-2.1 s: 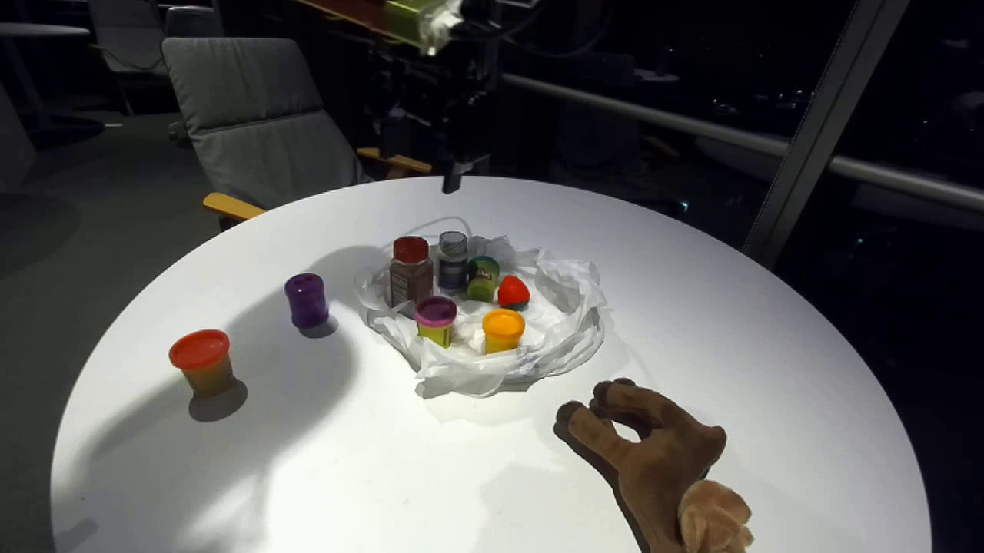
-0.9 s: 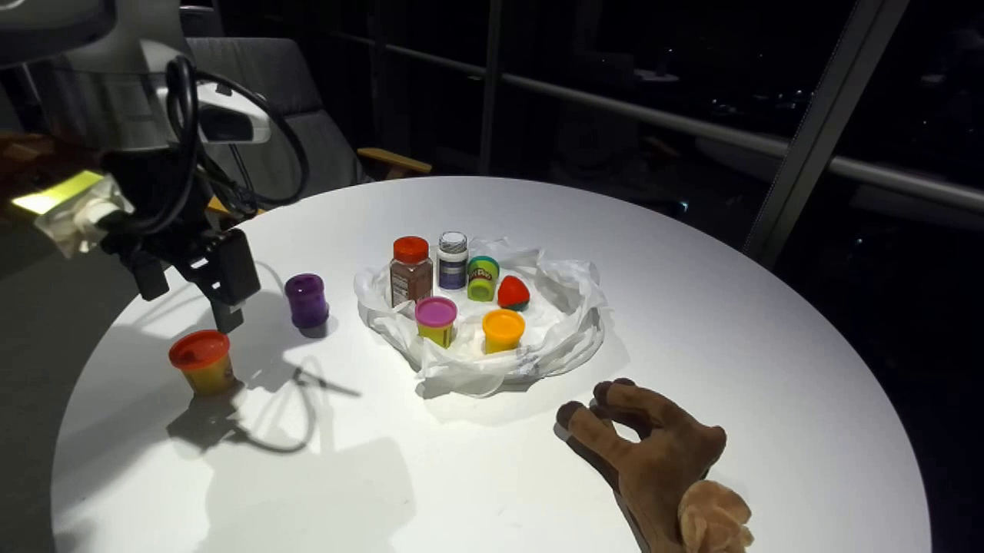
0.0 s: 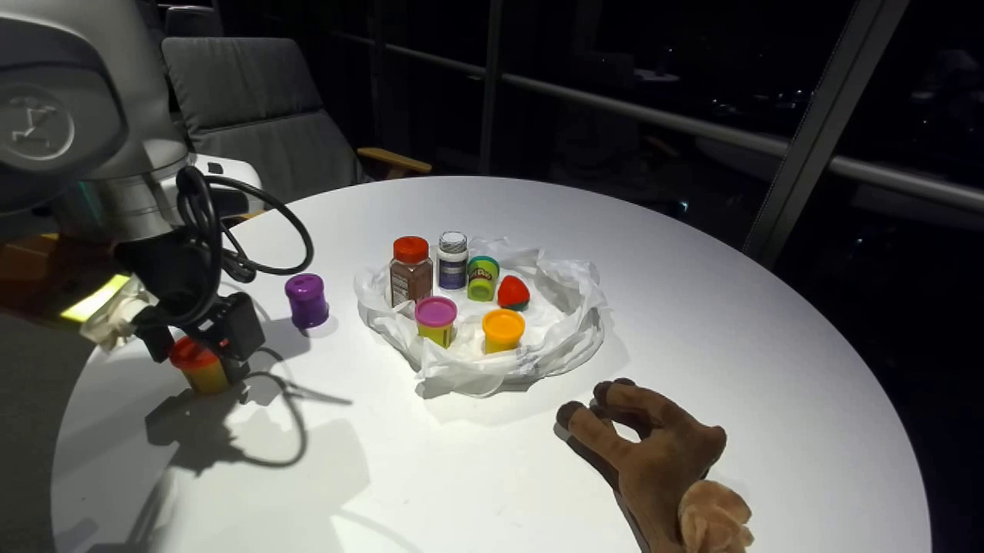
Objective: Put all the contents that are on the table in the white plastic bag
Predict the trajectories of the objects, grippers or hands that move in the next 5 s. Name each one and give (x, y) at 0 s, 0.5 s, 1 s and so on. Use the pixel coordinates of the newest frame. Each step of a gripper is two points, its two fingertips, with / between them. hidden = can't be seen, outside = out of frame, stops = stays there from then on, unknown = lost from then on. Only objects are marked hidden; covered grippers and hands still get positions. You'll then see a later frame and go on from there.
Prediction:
yellow play-dough tub with red-orange lid: (203, 363) (216, 361) (289, 303) (394, 240) (478, 248) (528, 269) (541, 295) (540, 306) stops
gripper: (237, 374)/(167, 356) (237, 366)/(196, 355) (304, 308)/(265, 301) (433, 228)/(392, 221) (516, 254)/(477, 244) (547, 275)/(511, 264) (558, 303)/(521, 289) (528, 225)/(468, 205) (367, 178)/(301, 156) (290, 253)/(219, 231) (307, 303)/(236, 287)

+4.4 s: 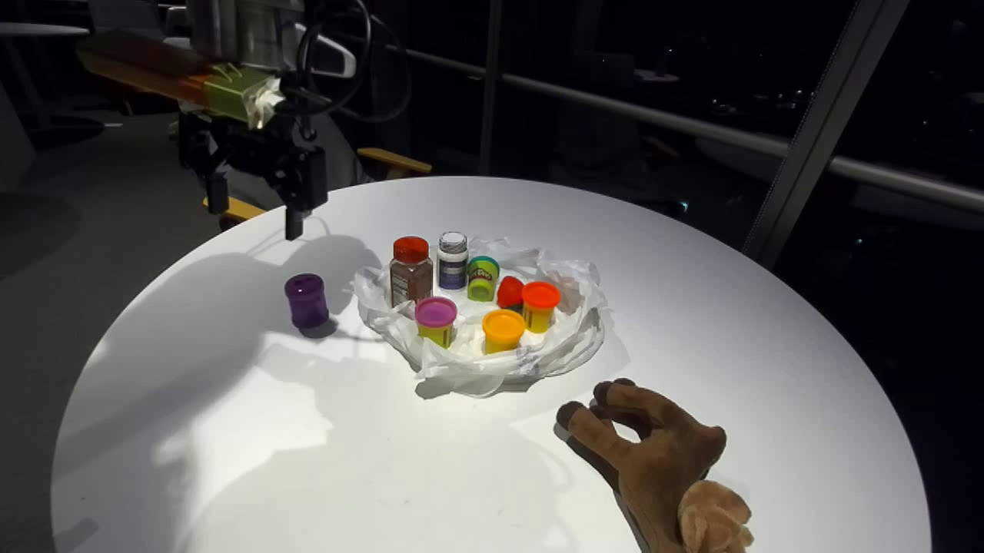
purple plastic jar: (307, 301) (307, 301) (307, 301) (310, 292) (323, 249) (336, 205) (364, 178) (429, 197) (470, 240) (479, 286) (476, 303)
gripper: (294, 234)/(224, 212) (302, 299)/(231, 282) (330, 299)/(262, 287) (341, 296)/(277, 285) (324, 296)/(288, 289) (324, 259)/(288, 252) (389, 150)/(351, 143) (478, 159)/(441, 152) (482, 243)/(447, 233) (495, 292)/(462, 281) (499, 303)/(455, 284)

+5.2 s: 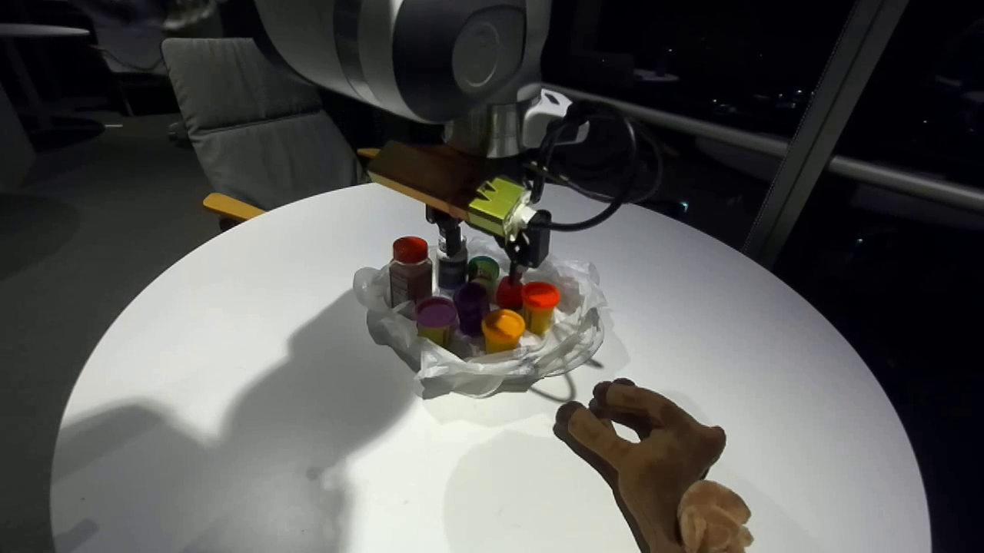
brown plush animal: (664, 470) (664, 470) (664, 470) (664, 470) (700, 481) (733, 496) (730, 476) (638, 322) (533, 261) (474, 278) (463, 285)
gripper: (512, 280)/(456, 255) (569, 274)/(483, 239) (685, 432)/(572, 368) (661, 477)/(571, 418) (715, 483)/(624, 425) (737, 505)/(669, 460) (735, 454)/(720, 444) (708, 279)/(690, 272) (518, 222)/(508, 218) (471, 258)/(463, 255) (479, 257)/(446, 244)

